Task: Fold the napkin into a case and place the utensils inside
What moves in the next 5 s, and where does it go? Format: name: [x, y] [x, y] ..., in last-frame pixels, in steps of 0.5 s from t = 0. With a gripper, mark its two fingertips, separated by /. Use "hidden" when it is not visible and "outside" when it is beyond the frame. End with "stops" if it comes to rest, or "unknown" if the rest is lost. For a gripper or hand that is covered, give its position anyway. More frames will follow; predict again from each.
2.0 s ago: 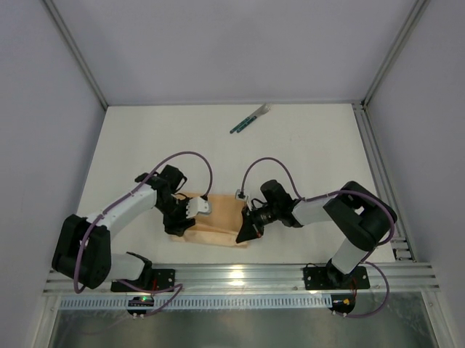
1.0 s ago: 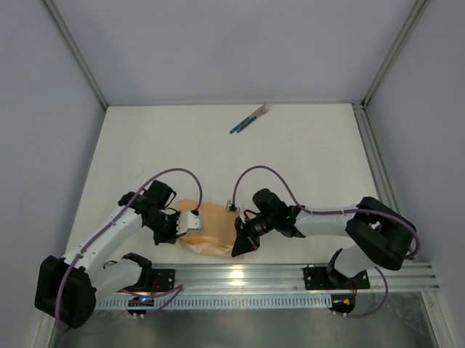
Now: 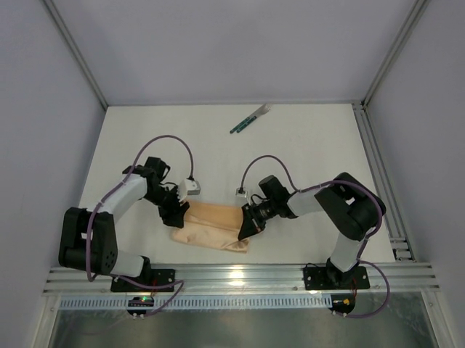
peach cloth napkin: [212, 227] [211, 226] [210, 227] [209, 228] [205, 228] [203, 226] [203, 225] [203, 225] [203, 224] [203, 222] [204, 218]
robot's left gripper: [181, 216]/[183, 227] [180, 195]/[186, 203] [179, 199]/[184, 206] [181, 205]/[181, 205] [180, 191]/[184, 198] [192, 223]/[194, 234] [192, 224]/[193, 233] [190, 218]/[192, 230] [190, 225]/[191, 229] [190, 228]/[190, 230] [186, 231]/[186, 233]
robot's right gripper: [239, 238]/[239, 238] [238, 238]/[238, 238] [237, 238]/[237, 238] [234, 244]/[234, 244] [231, 241]/[231, 241] [228, 237]/[230, 234] [232, 222]/[236, 216] [216, 204]/[223, 197] [212, 207]/[213, 206] [213, 204]/[213, 204] [215, 199]/[215, 199]

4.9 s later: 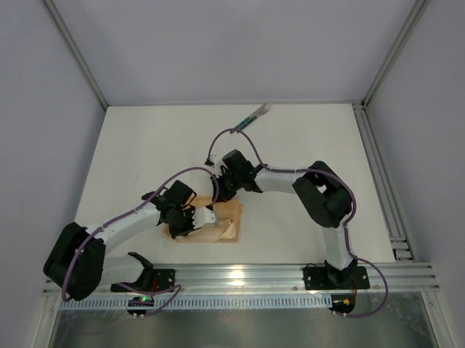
robot's left gripper: [186, 233]/[186, 235] [191, 215]/[191, 216] [191, 207]/[194, 218] [198, 204]/[199, 208] [198, 205]/[199, 208] [194, 210]/[194, 212] [193, 210]/[194, 212] [193, 207]/[195, 211] [214, 203]/[216, 212] [223, 220]/[224, 225] [224, 220]/[224, 222]
robot's right gripper: [214, 200]/[214, 200] [214, 199]/[214, 199] [214, 201]/[214, 201] [215, 202]/[215, 202] [214, 201]/[214, 201] [214, 199]/[214, 199] [212, 199]/[215, 197] [219, 190]/[226, 184] [244, 221]/[249, 218] [236, 228]/[241, 226] [234, 226]/[235, 225]

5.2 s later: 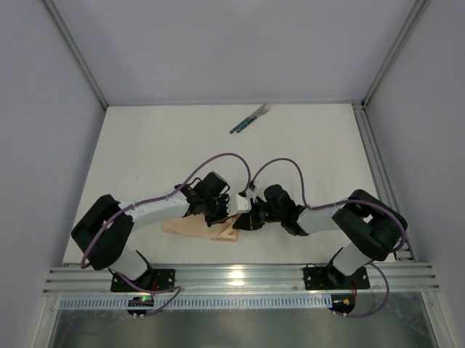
robot's left gripper: [224, 221]/[224, 222] [226, 219]/[226, 220] [226, 218]/[227, 220] [222, 207]/[223, 213] [189, 217]/[189, 220] [177, 217]/[179, 220] [172, 226]/[173, 228] [172, 225]/[173, 229] [173, 181]/[184, 192] [178, 191]/[185, 200] [181, 202]/[182, 203]
robot's right gripper: [233, 226]/[234, 226] [231, 225]/[231, 225] [231, 224]/[231, 224] [232, 223]/[232, 223] [230, 223]/[234, 222] [238, 214]/[246, 212] [227, 231]/[227, 231] [228, 231]/[228, 231] [219, 213]/[220, 213] [217, 215]/[218, 214] [214, 222]/[215, 222]

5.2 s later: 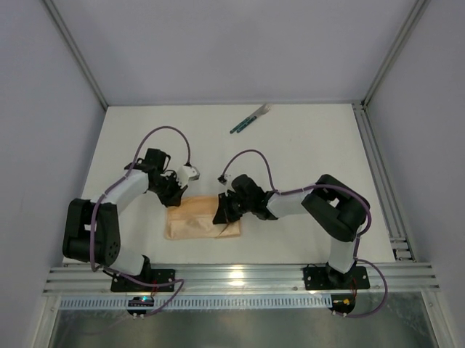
robot's left gripper: [180, 205]/[180, 205] [186, 219]/[186, 219] [184, 229]/[184, 229] [184, 227]/[184, 227] [182, 228]/[182, 228] [181, 228]/[181, 228] [181, 228]/[181, 228] [180, 225]/[180, 225] [178, 212]/[178, 213] [178, 213]/[178, 213] [178, 216]/[178, 216]
robot's right gripper: [214, 222]/[215, 222] [214, 218]/[215, 218] [214, 216]/[214, 216] [223, 207]/[230, 205] [232, 196]/[234, 181] [223, 200]/[217, 185] [221, 206]/[217, 192] [219, 201]/[219, 199] [225, 205]/[225, 205] [223, 201]/[226, 193] [229, 215]/[236, 207]

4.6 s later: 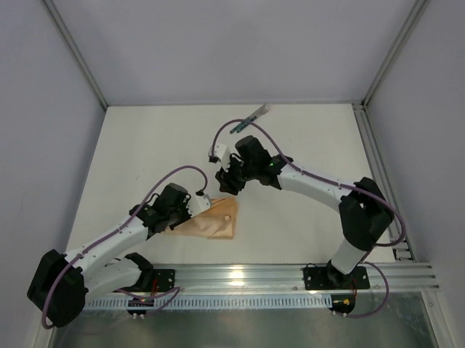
peach cloth napkin: [201, 218] [199, 219] [198, 219] [198, 220] [199, 220] [204, 222] [209, 224] [211, 225] stops
robot's left gripper: [178, 214]/[178, 214] [178, 218]/[178, 218] [177, 220]/[177, 220] [177, 221]/[177, 221] [177, 222]/[177, 222] [182, 226]/[182, 226] [190, 237]/[190, 237] [192, 244]/[192, 244] stops
robot's right gripper: [220, 191]/[224, 181] [235, 225]/[242, 219] [225, 222]/[232, 218] [225, 222]/[228, 221] [228, 221]/[228, 221] [235, 210]/[235, 210] [234, 206]/[234, 206] [232, 205]/[234, 205] [238, 200]/[244, 198] [218, 182]/[227, 178] [226, 209]/[231, 206]

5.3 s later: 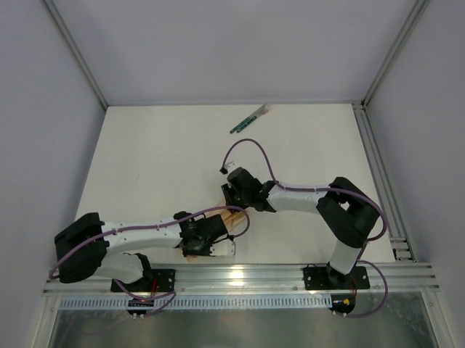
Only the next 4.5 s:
peach cloth napkin: [213, 227] [213, 228] [214, 228] [214, 229] [213, 230] [210, 234] [209, 237] stops
robot's left gripper: [192, 243]/[192, 250] [200, 234]/[200, 241] [208, 207]/[213, 223] [208, 209]/[213, 218] [210, 219]/[210, 219] [210, 229]/[210, 229] [208, 233]/[208, 233] [208, 235]/[208, 235] [207, 233]/[207, 234] [217, 222]/[218, 230]
robot's right gripper: [228, 207]/[233, 204] [228, 205]/[233, 203] [230, 205]/[234, 203] [228, 210]/[232, 207] [227, 209]/[232, 208] [230, 205]/[235, 204] [236, 198]/[243, 196] [227, 205]/[235, 204] [229, 208]/[230, 208] [230, 209]/[230, 209]

